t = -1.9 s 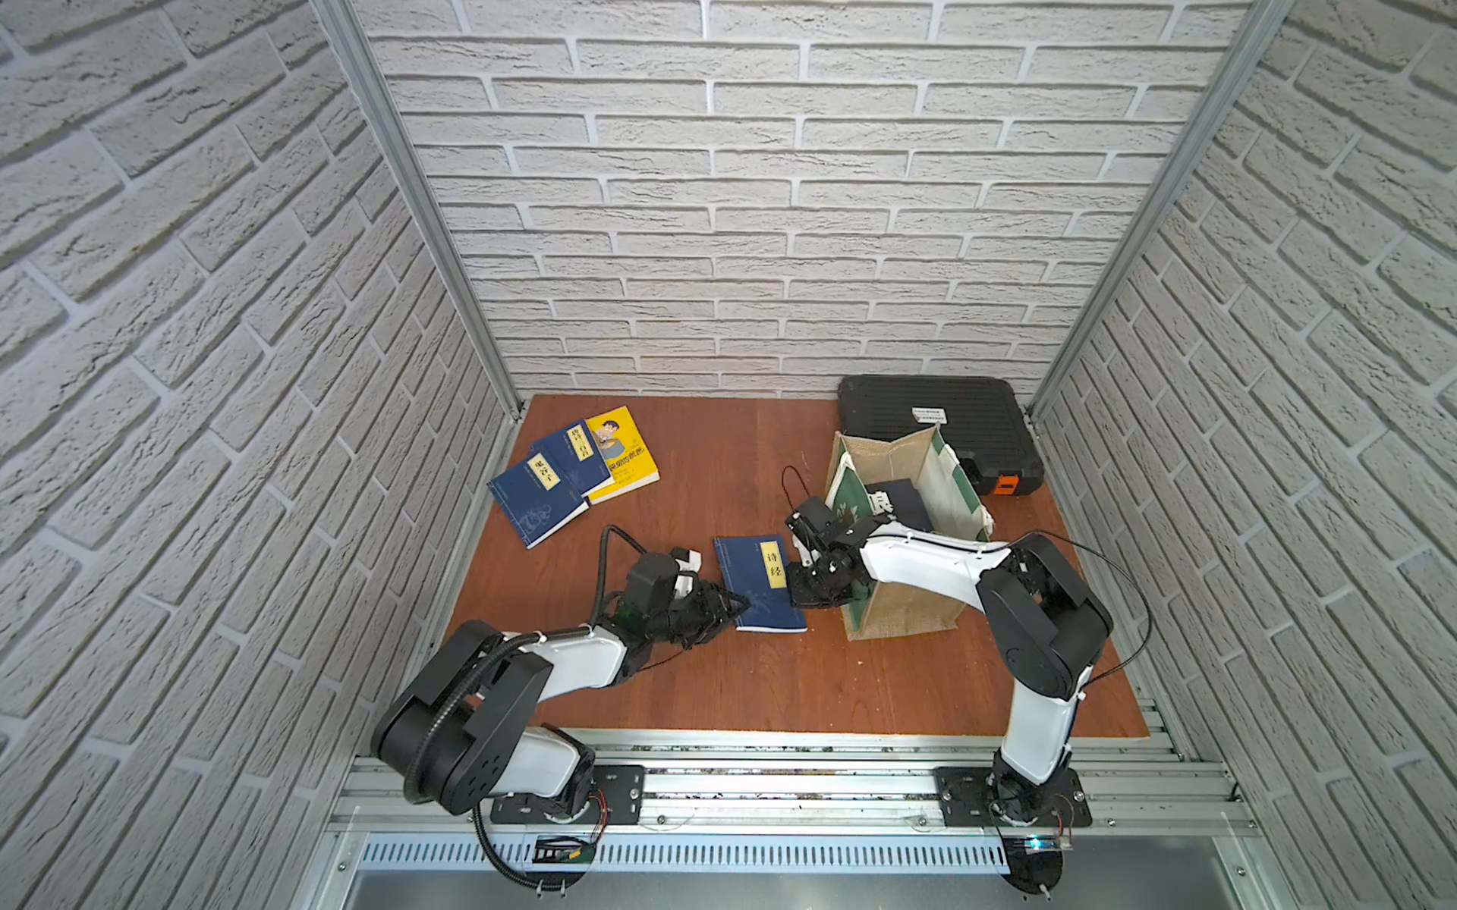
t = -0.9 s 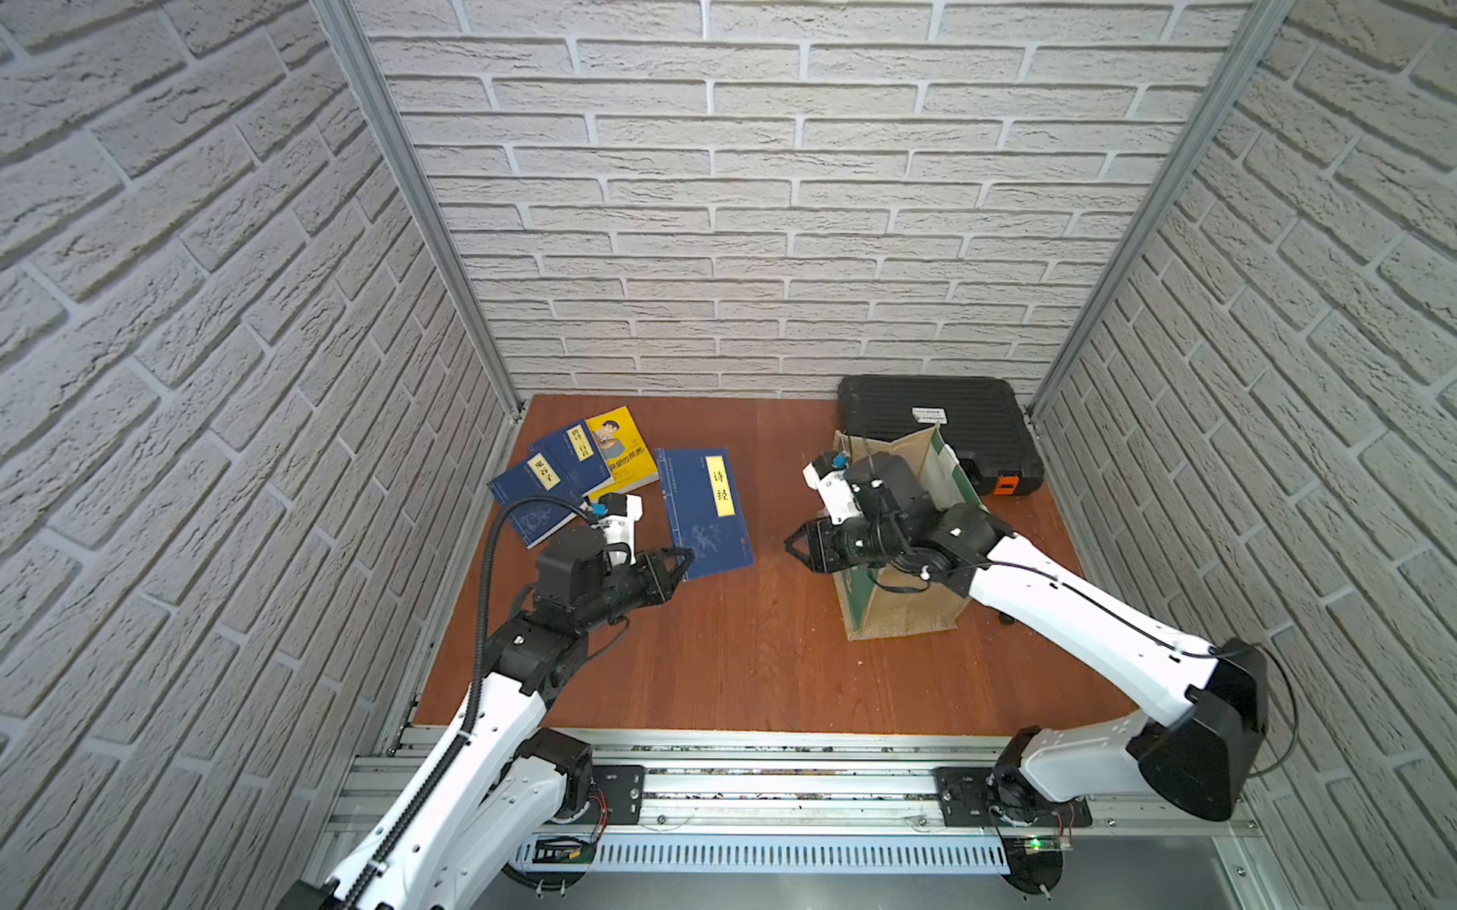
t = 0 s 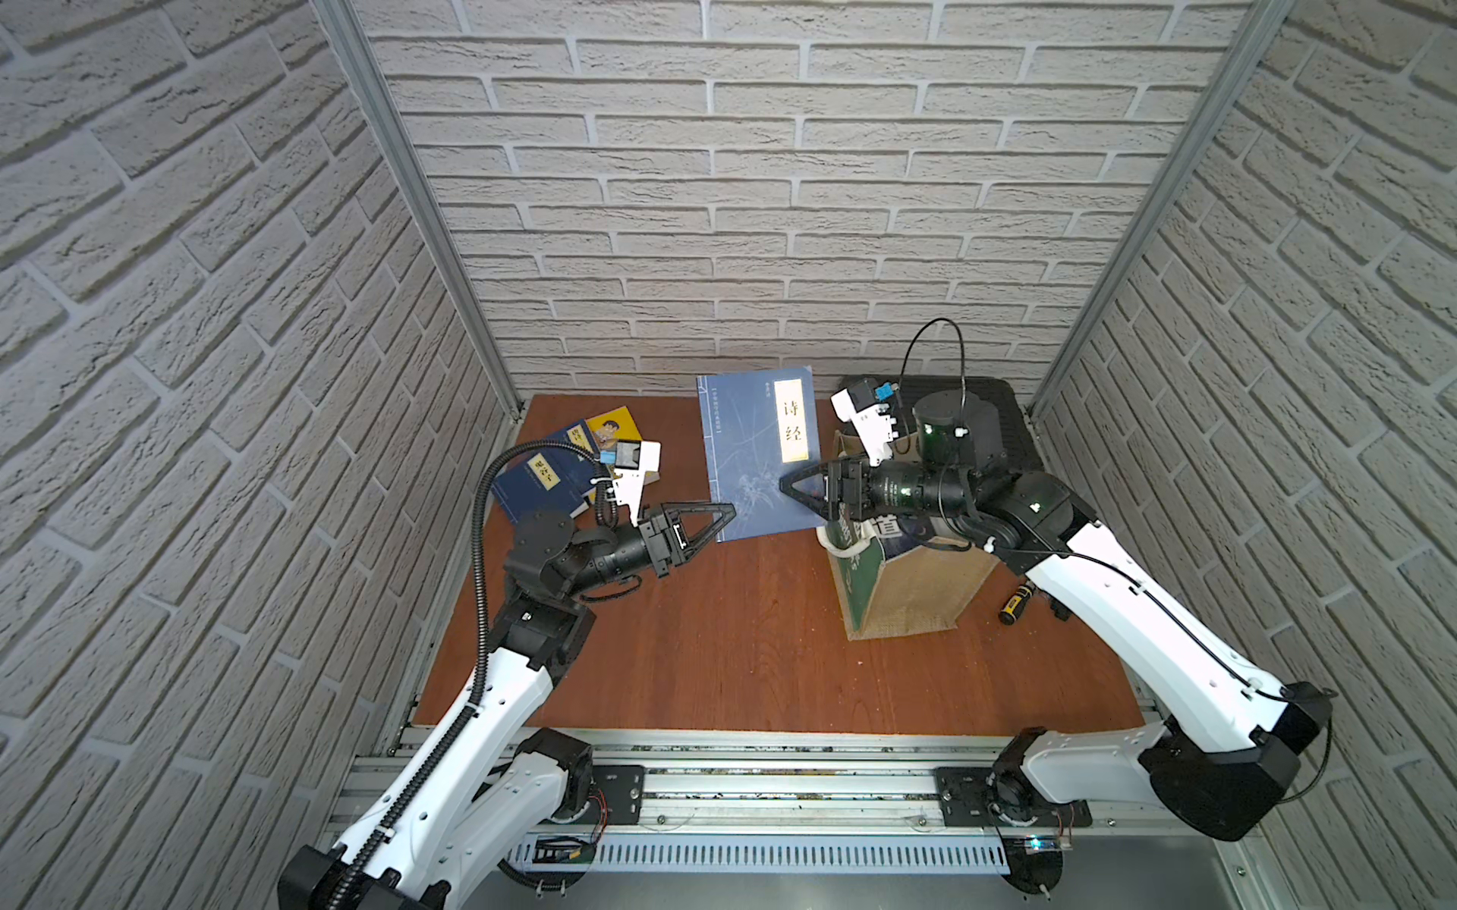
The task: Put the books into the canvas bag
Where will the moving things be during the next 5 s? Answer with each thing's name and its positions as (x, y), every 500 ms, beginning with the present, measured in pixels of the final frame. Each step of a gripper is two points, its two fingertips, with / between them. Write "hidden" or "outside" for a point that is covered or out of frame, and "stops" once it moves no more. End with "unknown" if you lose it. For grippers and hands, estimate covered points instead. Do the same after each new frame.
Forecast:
blue book with yellow label: (763, 453) (767, 445) (842, 437) (900, 446) (918, 476) (870, 494) (811, 489) (781, 480) (777, 484) (773, 490) hidden
tan and green canvas bag: (906, 537) (906, 537) (906, 537) (906, 537) (906, 537) (884, 534) (825, 524) (789, 513) stops
robot's left gripper: (730, 508)/(731, 509) (733, 505)/(733, 506) (740, 503)/(749, 506) (797, 495)/(827, 497) (832, 490)/(869, 491) (830, 498)/(831, 498) (743, 484)/(743, 484) (746, 477)/(747, 477) (756, 467)/(756, 467) (696, 457)/(709, 453) (602, 492)/(629, 478)
robot's right gripper: (783, 483)/(810, 476) (783, 484)/(791, 484) (820, 487)/(822, 487) (949, 469)/(953, 469) (939, 510)/(943, 509) (891, 532)/(894, 532) (819, 510)/(822, 511) (796, 505)/(799, 505) (788, 498)/(802, 499) (817, 493)/(838, 491) (779, 501)/(799, 494)

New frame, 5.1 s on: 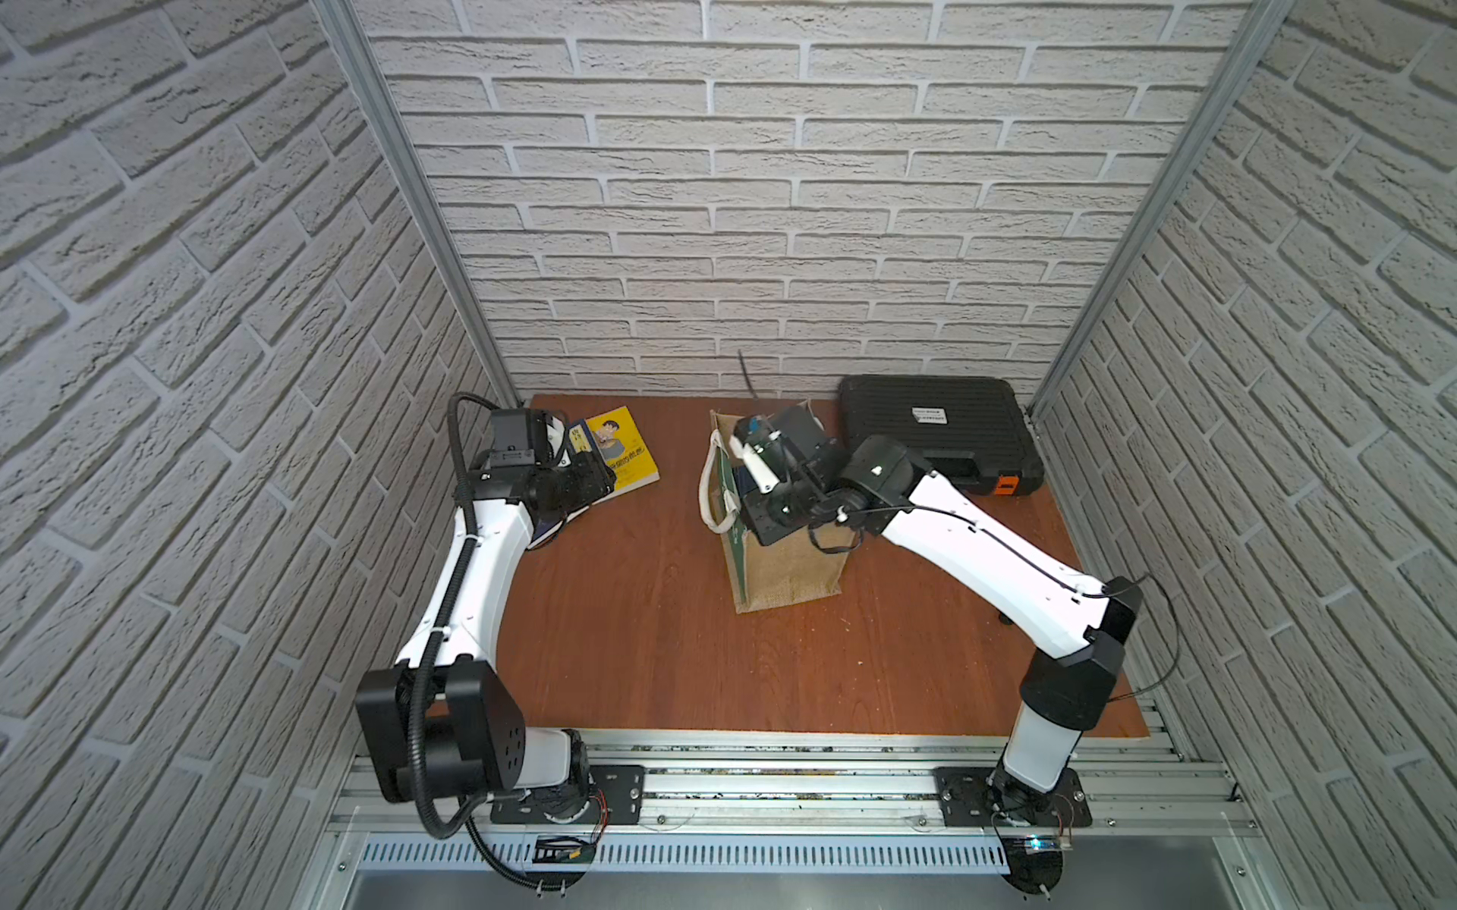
blue book with yellow label: (537, 496) (537, 496) (537, 496) (539, 495) (557, 506) (601, 553) (603, 557) (603, 557) (636, 568) (664, 569) (689, 567)
blue book with yellow label: (569, 464) (569, 464) (569, 464) (571, 464) (596, 470) (658, 480) stops
robot's left gripper: (586, 491)/(614, 476) (539, 447)/(568, 433) (514, 450)/(548, 438) (526, 460)/(558, 449) (544, 466)/(572, 456) (625, 514)/(653, 505) (594, 527)/(626, 513) (558, 535)/(586, 516) (584, 567)/(612, 549) (661, 616)/(691, 601) (672, 610)/(696, 590)
robot's right gripper: (744, 517)/(763, 507) (674, 577)/(690, 564) (669, 611)/(684, 599) (677, 604)/(693, 593) (704, 604)/(720, 594) (760, 602)/(775, 593) (748, 614)/(764, 606) (707, 632)/(725, 624) (707, 629)/(727, 622) (727, 617)/(748, 612) (725, 589)/(741, 583)

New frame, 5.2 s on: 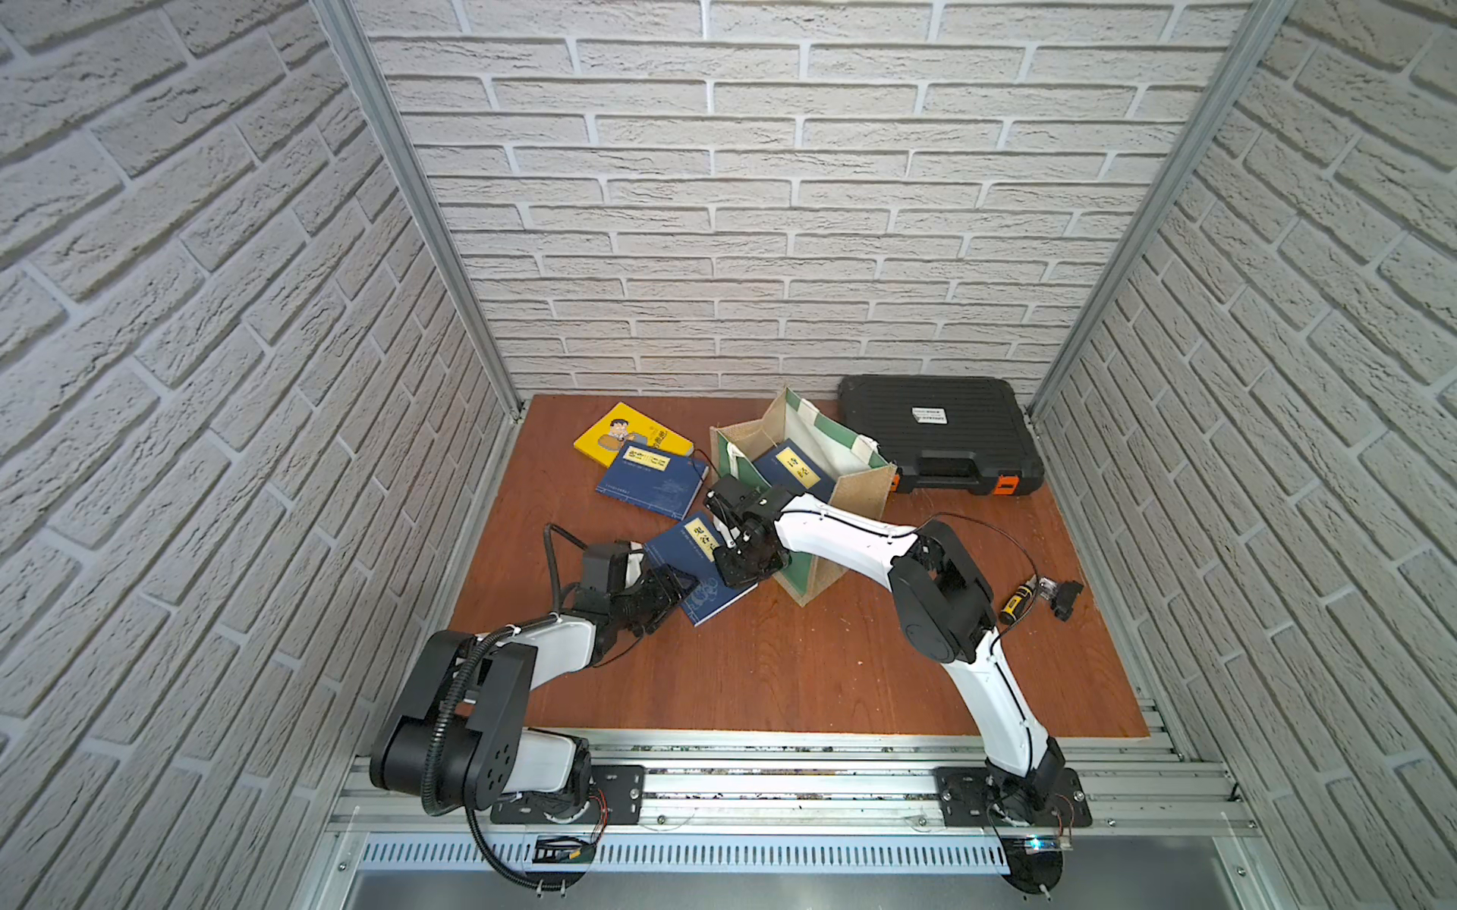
blue book with yellow label: (699, 566) (699, 566) (699, 566) (693, 566) (686, 569) (678, 582) (661, 520) (678, 471) (724, 428) (769, 384) (815, 341)
robot's left gripper: (677, 607)/(697, 587) (671, 613)/(690, 591) (667, 619)/(686, 596) (684, 613)/(694, 595) (672, 615)/(679, 605) (676, 626)/(678, 623) (647, 563)/(650, 562) (664, 532)/(667, 532) (688, 506)/(689, 507) (692, 503)/(694, 503) (694, 491)/(714, 478)
robot's right gripper: (729, 585)/(740, 581) (731, 583)/(751, 575) (737, 586)/(751, 581) (736, 589)/(747, 587) (724, 608)/(734, 606) (719, 615)/(730, 612) (723, 587)/(739, 580) (745, 519)/(776, 505) (731, 500)/(756, 494) (732, 496)/(734, 496) (824, 410)/(827, 410)

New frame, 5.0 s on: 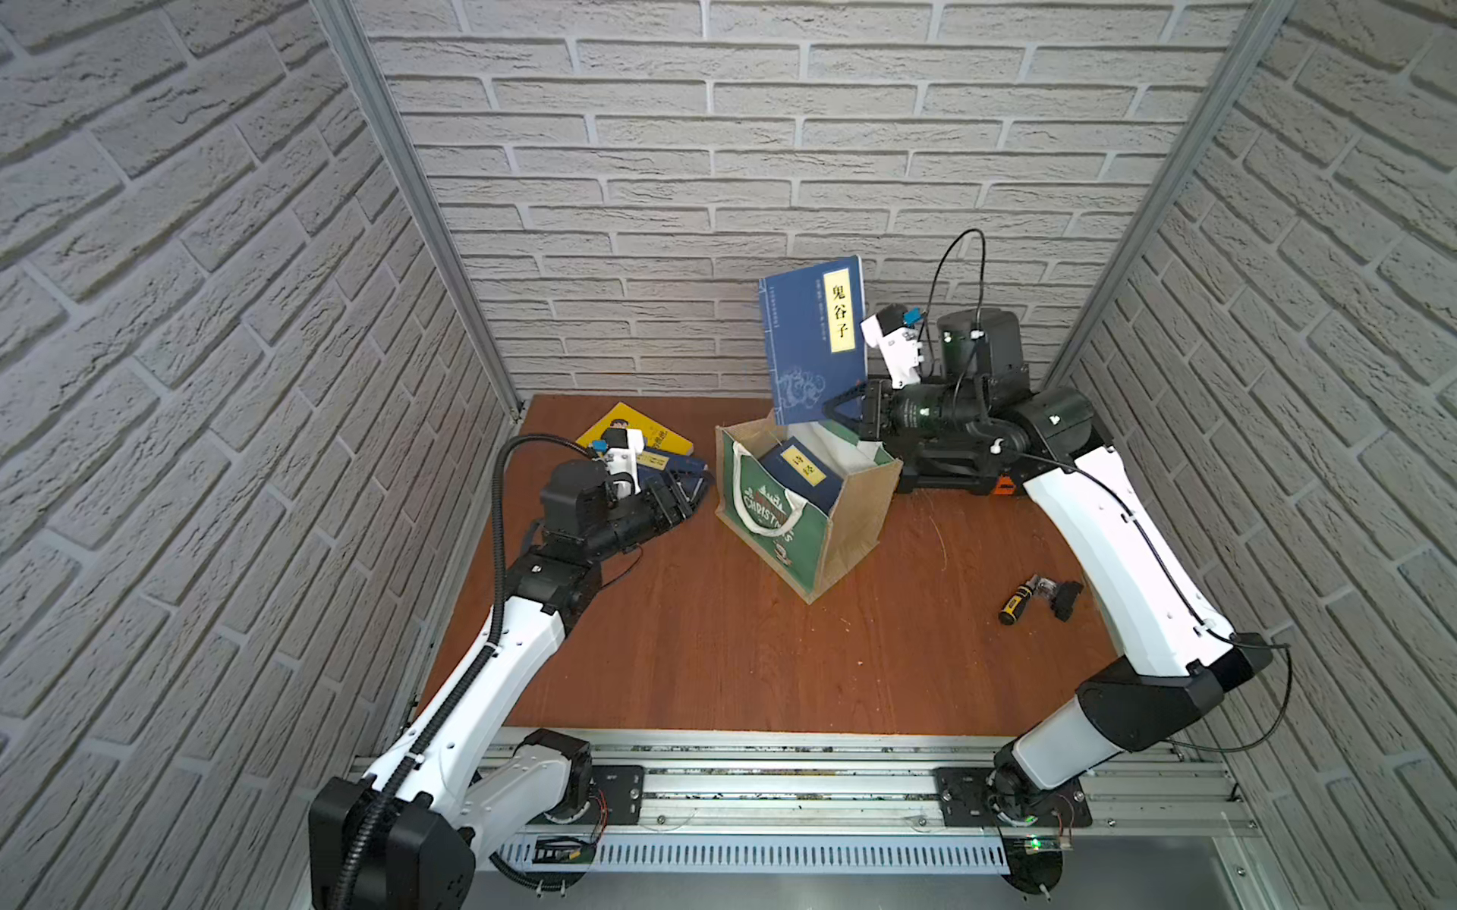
blue book with yellow label: (815, 341) (818, 413) (800, 467) (779, 496) (772, 503) (776, 505) stops
tan and green canvas bag: (806, 494) (806, 495) (804, 507) (800, 521) stops
robot's left gripper: (694, 491)/(714, 478) (751, 490)/(781, 476) (761, 500)/(761, 500) (742, 512)/(742, 511) (736, 509)/(736, 509) (736, 508)/(736, 508) (782, 499)/(787, 498) (723, 481)/(744, 477) (607, 529)/(622, 508) (604, 533)/(614, 508) (607, 518)/(615, 492)
robot's right gripper: (824, 410)/(827, 410) (843, 467)/(847, 466) (837, 537)/(840, 535) (803, 538)/(807, 536) (801, 542)/(805, 541) (811, 530)/(834, 525) (855, 495)/(883, 489) (814, 473)/(838, 466) (686, 483)/(708, 471) (644, 519)/(666, 506) (672, 507)/(694, 498)

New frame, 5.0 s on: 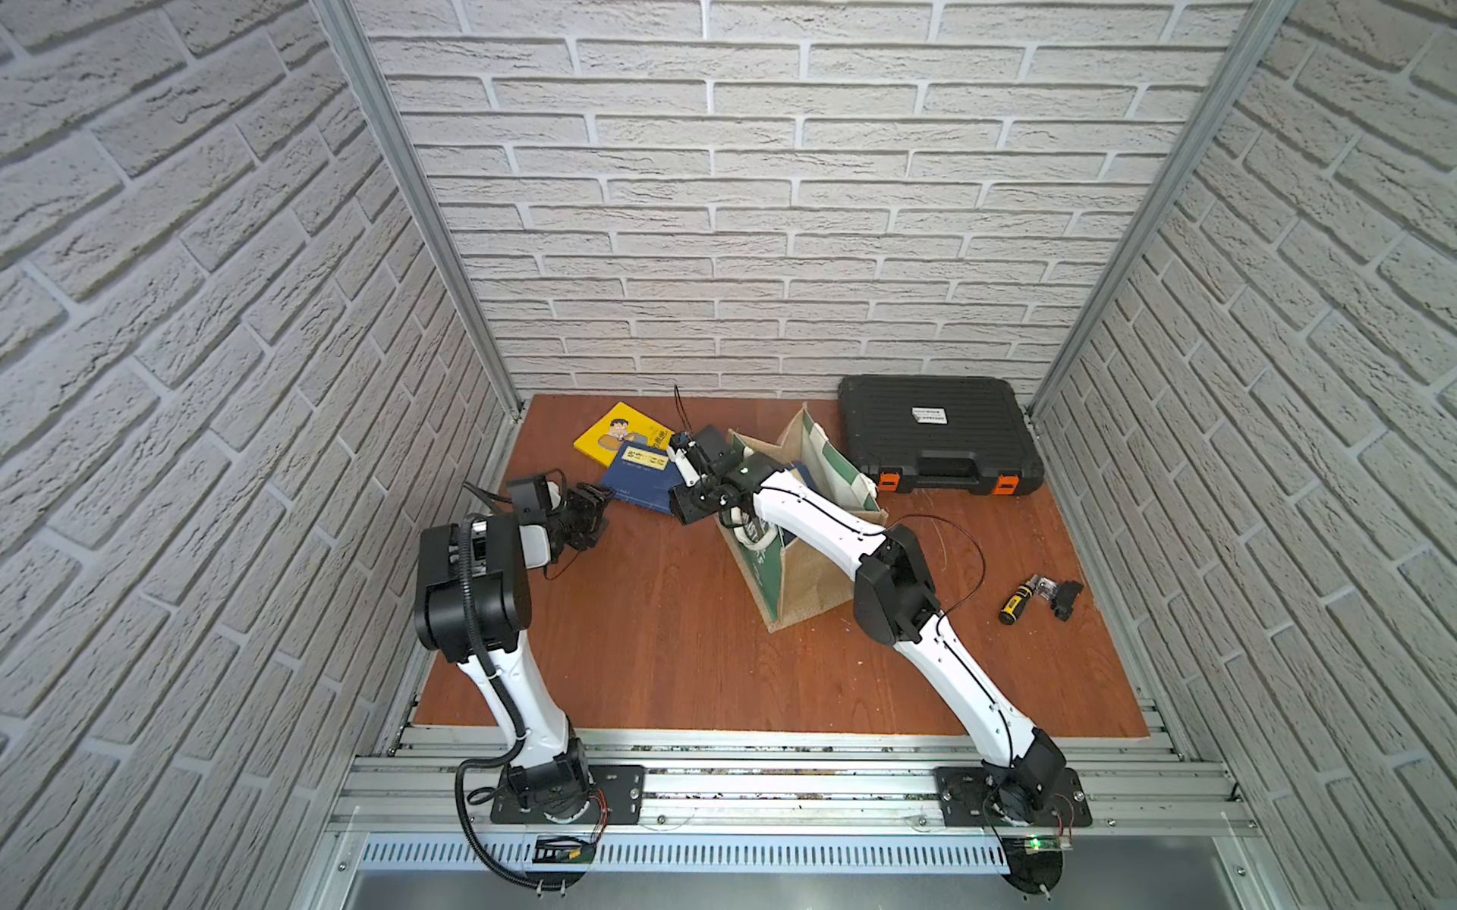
blue book with yellow label: (651, 480) (656, 478) (651, 482) (628, 477) (631, 505) (717, 503) (751, 483) (769, 466) (769, 457) (787, 462) (804, 466)
robot's left gripper: (607, 518)/(615, 492) (629, 491)/(634, 470) (631, 488)/(631, 485) (605, 472)/(606, 470) (596, 499)/(599, 498) (710, 488)/(713, 489) (737, 463)/(739, 464) (734, 444)/(736, 445) (730, 438)/(731, 439) (726, 440)/(728, 440) (733, 447)/(770, 449)
robot's right gripper: (672, 507)/(694, 498) (667, 513)/(686, 505) (668, 530)/(684, 523) (653, 525)/(670, 516) (653, 511)/(673, 498) (768, 485)/(804, 464) (806, 482)/(838, 469) (804, 476)/(830, 468) (789, 475)/(796, 473) (798, 475)/(799, 475) (872, 440)/(876, 440)

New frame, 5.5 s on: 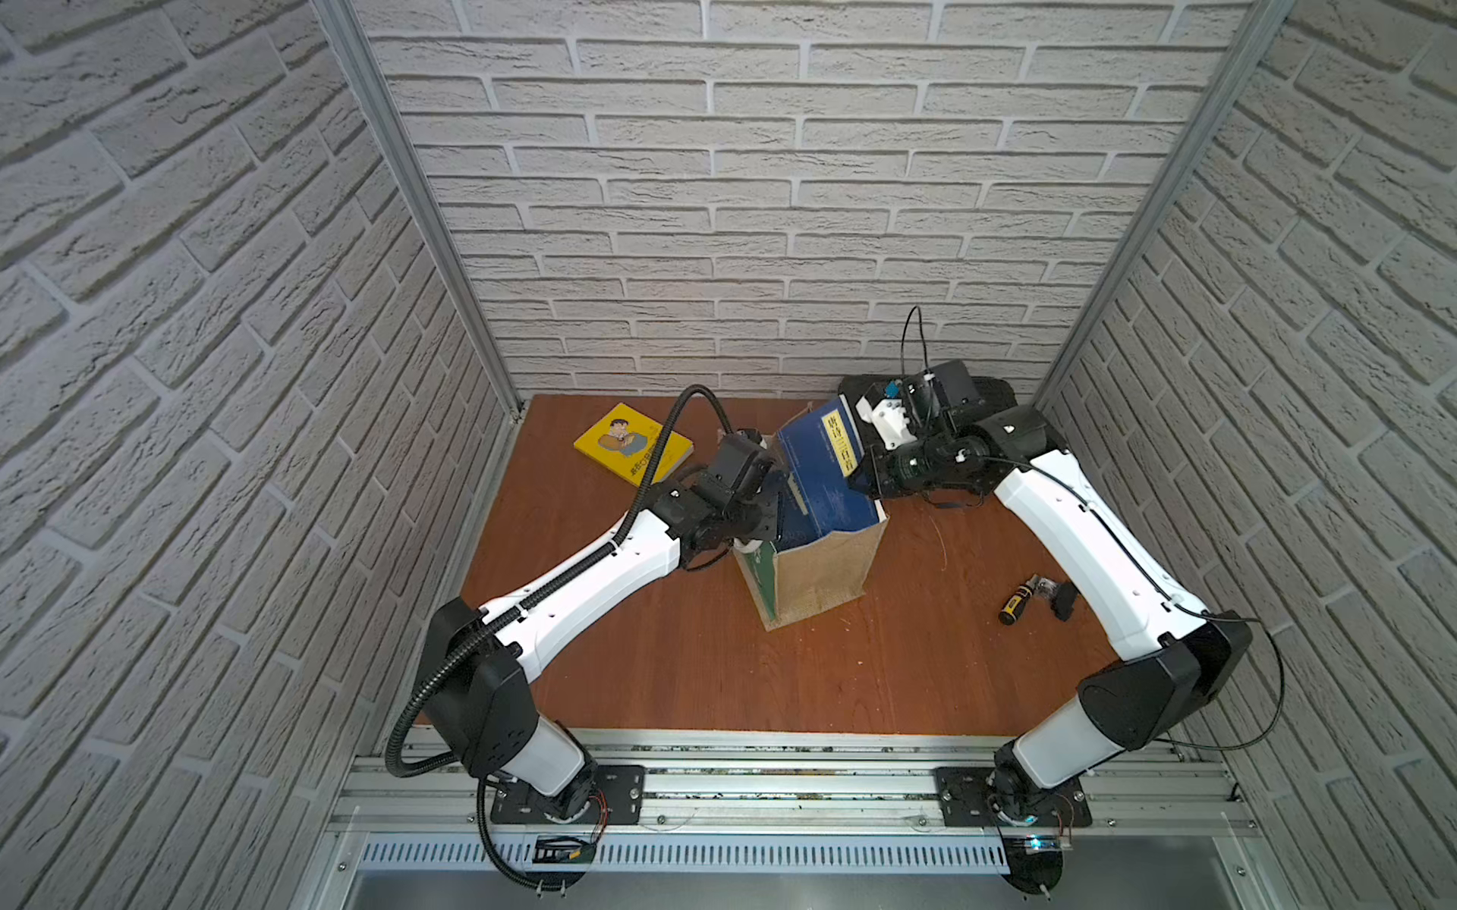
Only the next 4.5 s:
blue book with yellow label: (788, 505) (802, 524) (820, 544) (820, 544) hidden hidden hidden hidden hidden hidden
blue book with yellow label: (822, 471) (849, 512) (872, 530) (834, 529) (817, 535) (821, 535) stops
tan and green canvas bag: (806, 521) (822, 535) (840, 555) stops
robot's left gripper: (751, 511)/(782, 513) (788, 520)/(789, 520) (793, 538)/(793, 538) (784, 539)/(784, 539) (784, 539)/(785, 539) (775, 534)/(782, 533) (696, 468)/(717, 463) (594, 447)/(619, 434) (564, 416)/(589, 405) (576, 427)/(599, 416)
robot's right gripper: (852, 483)/(856, 483) (878, 554)/(882, 553) (893, 551)/(897, 551) (840, 544)/(844, 544) (830, 548)/(834, 549) (834, 539)/(853, 541) (858, 496)/(887, 498) (741, 503)/(767, 493) (671, 532)/(694, 519) (673, 541)/(695, 530)

